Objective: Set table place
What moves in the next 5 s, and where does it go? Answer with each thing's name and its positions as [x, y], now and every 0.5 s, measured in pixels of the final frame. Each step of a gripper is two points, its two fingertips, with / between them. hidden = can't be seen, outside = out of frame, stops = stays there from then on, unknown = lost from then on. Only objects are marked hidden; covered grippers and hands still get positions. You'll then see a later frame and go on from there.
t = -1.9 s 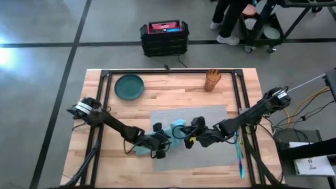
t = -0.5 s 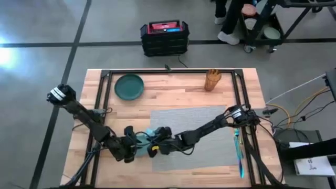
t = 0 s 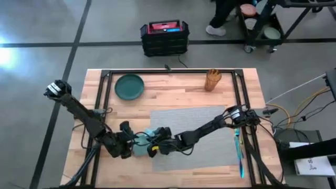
left gripper: [139, 136]/[139, 143] [139, 136]/[139, 142] [138, 136]/[139, 142] [139, 136]/[140, 141] [142, 135]/[143, 140] [142, 134]/[143, 140] [142, 134]/[143, 140] [139, 136]/[140, 142] [140, 140]/[141, 145] [138, 145]/[139, 149] [138, 142]/[138, 146]
right gripper: [145, 138]/[146, 140] [143, 141]/[144, 143] [144, 141]/[143, 145] [148, 139]/[146, 146] [155, 135]/[154, 142] [160, 131]/[159, 138] [159, 131]/[158, 138] [161, 132]/[160, 138] [161, 134]/[161, 141] [162, 137]/[164, 142] [167, 136]/[168, 142]

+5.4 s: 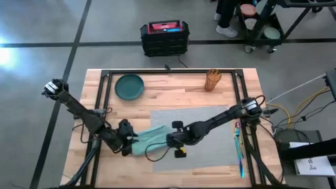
teal cloth napkin: [151, 140] [151, 140] [151, 140] [150, 140] [150, 140] [150, 140] [150, 140] [150, 140] [151, 139] [152, 137] [154, 131]
left gripper: [139, 136]/[139, 141] [138, 132]/[138, 136] [138, 134]/[138, 138] [140, 134]/[140, 138] [142, 132]/[143, 137] [146, 130]/[148, 136] [150, 129]/[152, 134] [154, 129]/[157, 134] [160, 127]/[162, 132] [163, 124]/[166, 128] [164, 117]/[166, 121]
right gripper: [171, 136]/[172, 142] [182, 141]/[181, 145] stops

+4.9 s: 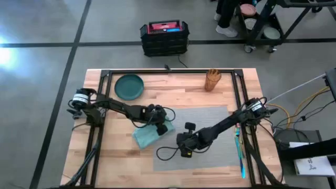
teal cloth napkin: [153, 132] [156, 127] [156, 128] [156, 128] [158, 128] [161, 132] [165, 136] [166, 136] [166, 137] [163, 137] [159, 136]
left gripper: [164, 119]/[166, 122] [163, 112]/[166, 115] [159, 115]/[162, 120] [143, 117]/[145, 122] [141, 129]/[142, 133] [148, 139]/[149, 143] [156, 145]/[156, 149] [160, 144]/[160, 149] [163, 143]/[163, 148] [157, 144]/[157, 149] [149, 145]/[148, 149]
right gripper: [182, 141]/[181, 145] [182, 141]/[181, 145] [182, 141]/[181, 145] [182, 141]/[181, 145] [182, 141]/[181, 145] [182, 141]/[181, 145] [183, 141]/[182, 145] [188, 140]/[187, 145] [193, 140]/[192, 144] [191, 141]/[191, 145] [189, 142]/[188, 147]

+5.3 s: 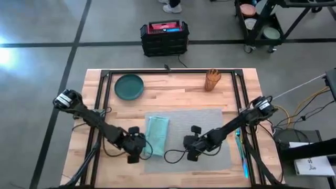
left gripper: [144, 145]/[143, 150] [148, 149]/[148, 153] [149, 150]/[149, 154] [155, 144]/[155, 149] [165, 135]/[165, 141] [163, 134]/[164, 139] [160, 135]/[160, 140] [158, 135]/[159, 140] [158, 132]/[159, 138] [149, 134]/[150, 139] [145, 135]/[146, 140]
right gripper: [187, 143]/[186, 148] [187, 143]/[186, 148] [187, 143]/[186, 148] [187, 143]/[186, 148] [189, 140]/[188, 144] [192, 136]/[190, 140] [190, 137]/[189, 142] [190, 137]/[188, 142] [191, 135]/[189, 140] [187, 136]/[186, 141] [176, 135]/[175, 140]

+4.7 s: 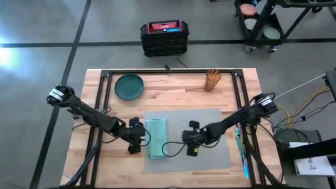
teal cloth napkin: [157, 138] [157, 138] [157, 138] [156, 137] [156, 137] [154, 137] [152, 137] [151, 137] [150, 137] stops
gray placemat: [185, 141] [185, 141] [185, 141] [184, 140] [184, 140] [182, 139] [180, 139] [178, 139] [177, 139] [176, 139] [174, 139]
right gripper: [185, 137]/[184, 142] [170, 133]/[169, 138] [181, 135]/[181, 140] [179, 134]/[178, 140] [176, 129]/[175, 134] [178, 132]/[178, 137] [181, 135]/[181, 140] [180, 135]/[179, 140] [180, 135]/[179, 139] [182, 133]/[181, 137] [183, 134]/[181, 138]

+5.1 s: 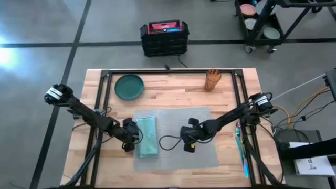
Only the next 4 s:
right gripper: [183, 134]/[182, 139] [182, 134]/[181, 138] [197, 128]/[196, 133] [210, 135]/[208, 139] [219, 132]/[217, 138] [221, 133]/[219, 139] [222, 136]/[220, 142] [223, 139]/[221, 145] [224, 142]/[223, 147]

